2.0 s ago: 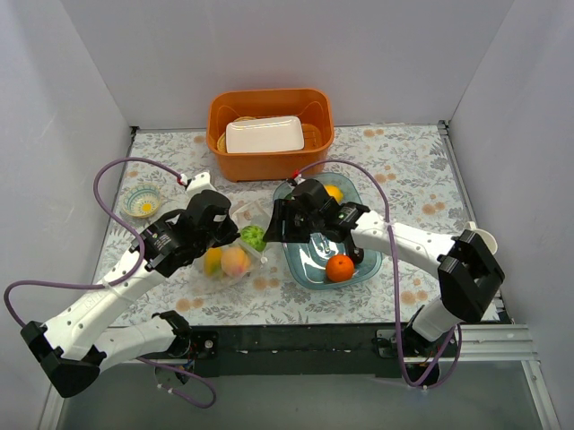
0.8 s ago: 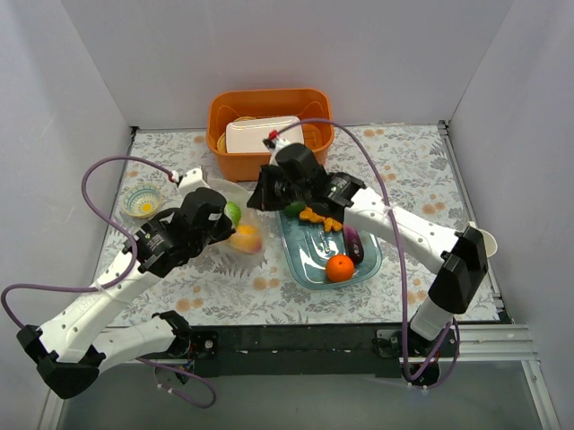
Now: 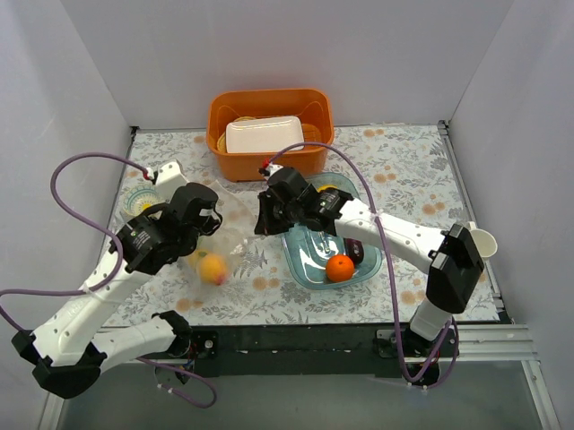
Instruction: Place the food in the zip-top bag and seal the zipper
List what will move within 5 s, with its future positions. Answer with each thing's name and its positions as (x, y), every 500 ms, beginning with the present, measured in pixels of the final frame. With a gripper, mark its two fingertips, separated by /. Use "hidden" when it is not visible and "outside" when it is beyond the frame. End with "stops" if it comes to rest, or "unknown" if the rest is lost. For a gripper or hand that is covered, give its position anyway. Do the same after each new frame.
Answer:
clear zip-top bag: (220, 235) (225, 240) (227, 244) stops
orange-yellow ginger root: hidden hidden (320, 218) (320, 218) (320, 218) (322, 219) (325, 222) (325, 225) (323, 221) (316, 220) (285, 227)
purple eggplant: (352, 242) (352, 242) (352, 242) (352, 242) (352, 242) (352, 242) (353, 244) (354, 253) stops
robot's left gripper: (204, 212)/(206, 211) (221, 218)/(222, 217) (239, 226)/(241, 225) (244, 225)/(246, 225) (245, 226)/(247, 226) (241, 227)/(243, 227) stops
robot's right gripper: (256, 230)/(256, 230) (261, 245)/(263, 245) (277, 222)/(300, 220) (336, 238)/(359, 238) (322, 235)/(344, 233) (306, 223)/(325, 214) (303, 224)/(320, 211) (313, 214)/(316, 211) (309, 205)/(312, 203) (303, 202)/(307, 201) (279, 213)/(282, 213)

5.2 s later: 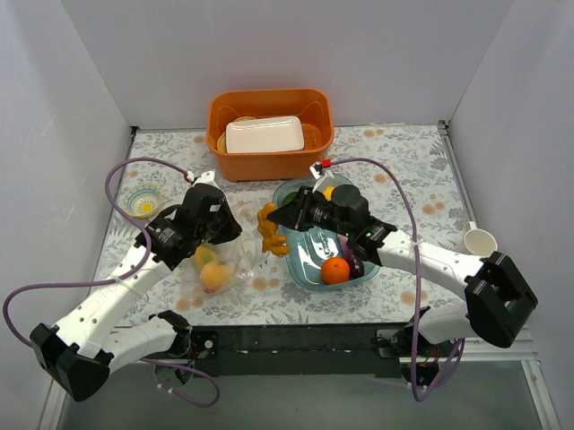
orange-yellow ginger root: (272, 230) (261, 230) (246, 245) (236, 254) (233, 255) (233, 255) (231, 256) (229, 257) stops
dark green lime: (292, 204) hidden hidden hidden (292, 204) (292, 204) (292, 205) (293, 207) (300, 213) (306, 220) (308, 233)
robot's right gripper: (268, 215)/(271, 215) (259, 214)/(261, 215) (240, 219)/(242, 219) (239, 230)/(257, 229) (279, 203)/(303, 201) (294, 207)/(319, 207) (285, 205)/(309, 206) (286, 205)/(309, 206) (285, 202)/(307, 203) (297, 214)/(317, 214) (300, 233)/(320, 227)

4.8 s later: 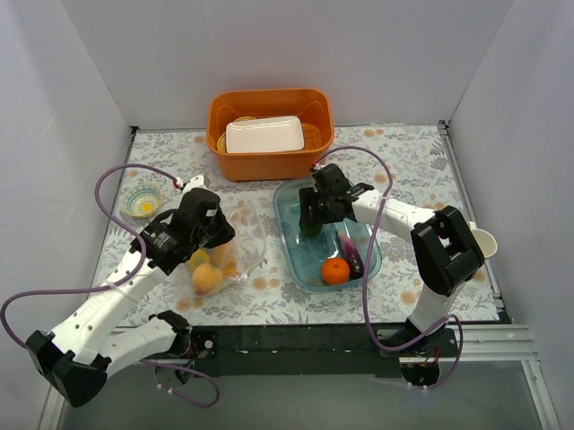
dark green lime: (310, 226) (306, 240) (300, 231) (299, 229) (300, 234) (300, 235) (300, 231) (269, 226) (250, 241) (236, 249) (235, 248)
robot's right gripper: (302, 223)/(321, 221) (296, 240)/(319, 232) (292, 236)/(316, 228) (290, 235)/(311, 227) (291, 233)/(314, 222) (287, 236)/(309, 229) (291, 232)/(310, 227) (262, 223)/(280, 217) (239, 244)/(255, 237) (227, 246)/(245, 234) (265, 222)/(291, 210)

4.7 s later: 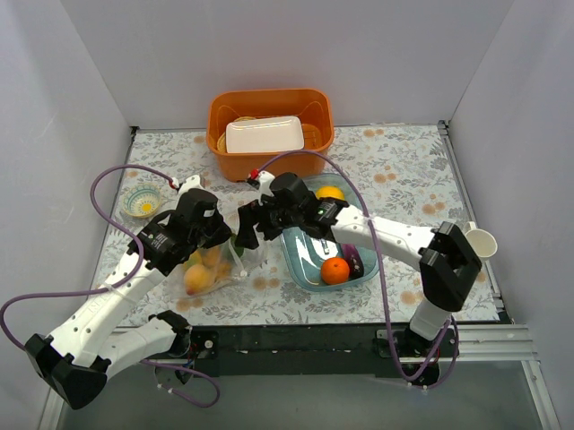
orange: (335, 271) (335, 271) (335, 271) (335, 271) (333, 271) (330, 271) (329, 272) (328, 272) (326, 272) (320, 264) (294, 247)
robot's right gripper: (236, 242)/(256, 229) (294, 226)/(322, 217) (327, 249)/(357, 245) (320, 267)/(349, 263) (321, 270)/(350, 267) (316, 269)/(344, 264) (317, 273)/(345, 267) (319, 274)/(342, 268) (319, 273)/(340, 268) (313, 265)/(334, 260) (292, 250)/(311, 246)

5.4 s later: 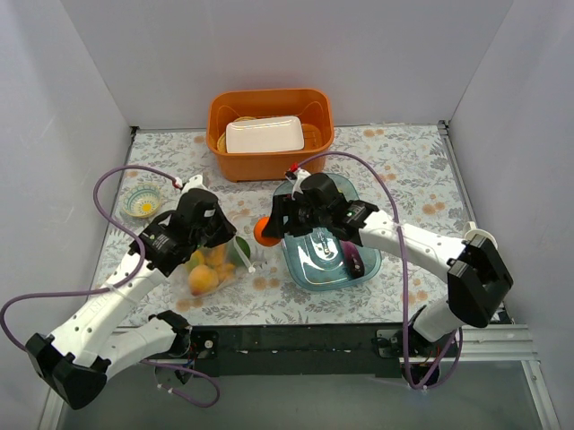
orange: (267, 231) (247, 237) (234, 251) (228, 258) (222, 265) stops
yellow lemon: hidden (329, 197) (329, 197) (329, 197) (329, 197) hidden hidden hidden hidden (326, 207) (311, 204)
robot's left gripper: (233, 229)/(235, 228) (231, 229)/(233, 228) (227, 229)/(229, 228) (223, 229)/(225, 228) stops
robot's right gripper: (263, 233)/(281, 230) (243, 239)/(258, 236) (223, 254)/(238, 250) (219, 253)/(238, 250) (230, 239)/(252, 235) (294, 218)/(322, 219) (330, 251)/(360, 244) (316, 216)/(342, 203) (308, 200)/(330, 184) (312, 207)/(334, 193) (310, 217)/(333, 205)

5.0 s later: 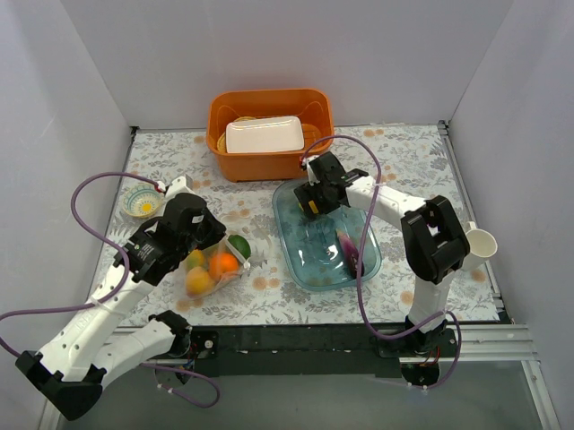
yellow lemon: (311, 203) (308, 208) (304, 206) (303, 207) (302, 207) (294, 212) (280, 220) (249, 238) (236, 244) (217, 244) (208, 250)
robot's right gripper: (310, 217)/(333, 205) (300, 211)/(324, 202) (293, 208)/(316, 201) (294, 208)/(315, 202) (293, 208)/(315, 202) (298, 214)/(319, 208) (270, 221)/(291, 216) (239, 242)/(258, 236) (227, 243)/(246, 240) (210, 240)/(228, 237) (214, 241)/(234, 237)

